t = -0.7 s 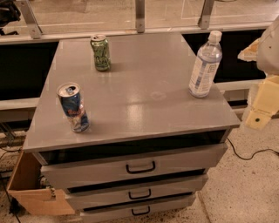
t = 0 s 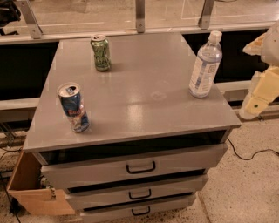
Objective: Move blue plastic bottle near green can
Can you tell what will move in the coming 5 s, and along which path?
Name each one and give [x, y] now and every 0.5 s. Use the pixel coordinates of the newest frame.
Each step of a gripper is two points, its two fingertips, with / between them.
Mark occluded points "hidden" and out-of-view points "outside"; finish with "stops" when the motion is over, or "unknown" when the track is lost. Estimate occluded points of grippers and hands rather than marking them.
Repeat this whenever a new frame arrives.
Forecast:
clear plastic bottle with blue label: [206, 66] [206, 66] [206, 66] [206, 66] [205, 66] [205, 66] [210, 58] [219, 45] [219, 41] [207, 40] [181, 37]
robot gripper: [244, 116]/[243, 50] [234, 104]/[241, 47] [225, 92]/[238, 44] [215, 84]/[232, 45] [205, 81]/[218, 52] [194, 78]/[205, 60] [196, 68]/[204, 55] [203, 55]/[210, 44] [203, 51]/[209, 41] [192, 49]/[199, 39] [167, 44]/[174, 35]

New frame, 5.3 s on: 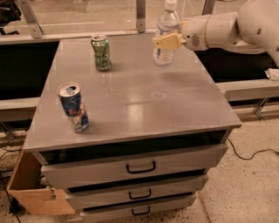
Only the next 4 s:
clear plastic bottle with blue label: [167, 34] [143, 36] [124, 39] [116, 40] [114, 43] [113, 45] [110, 46] stops
robot gripper: [153, 42]/[160, 33] [130, 43]/[137, 34] [111, 45]/[119, 36] [104, 45]/[111, 36] [102, 47]/[109, 38] [101, 51]/[110, 39] [99, 57]/[111, 37] [109, 57]/[128, 29] [131, 51]/[153, 23]

